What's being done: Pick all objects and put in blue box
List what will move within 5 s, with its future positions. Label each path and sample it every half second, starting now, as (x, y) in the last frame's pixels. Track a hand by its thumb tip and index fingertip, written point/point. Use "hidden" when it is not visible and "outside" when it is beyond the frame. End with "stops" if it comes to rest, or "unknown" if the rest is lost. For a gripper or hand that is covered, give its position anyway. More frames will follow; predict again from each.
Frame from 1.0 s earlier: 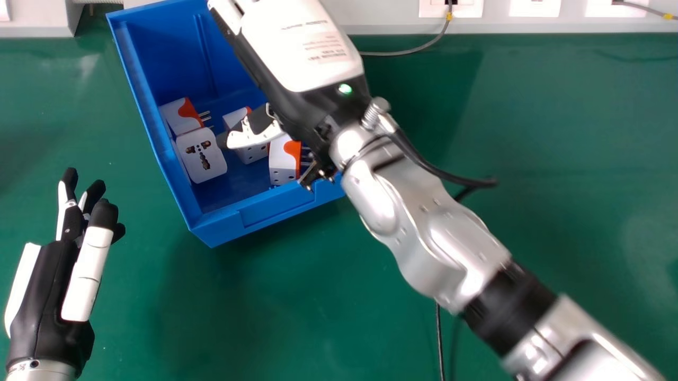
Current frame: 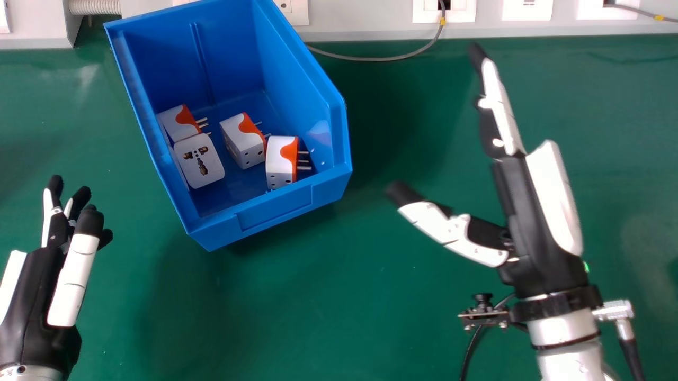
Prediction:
left robot hand: (91, 213)/(55, 179) (72, 232)/(21, 186) (69, 252)/(3, 205) (93, 246)/(25, 195) (118, 240)/(48, 185) (136, 239)/(72, 183) (141, 244)/(79, 189) (142, 253)/(79, 196) (144, 259)/(79, 201) (141, 268)/(74, 208) (140, 268)/(73, 208)
right robot hand: (393, 190)/(475, 48) (431, 186)/(488, 106) (457, 171)/(478, 112) (461, 170)/(481, 113) (466, 169)/(485, 113) (490, 167)/(508, 118) (497, 160)/(514, 112) (499, 166)/(517, 119) (502, 174)/(519, 126) (511, 179)/(527, 130) (515, 178)/(530, 130)

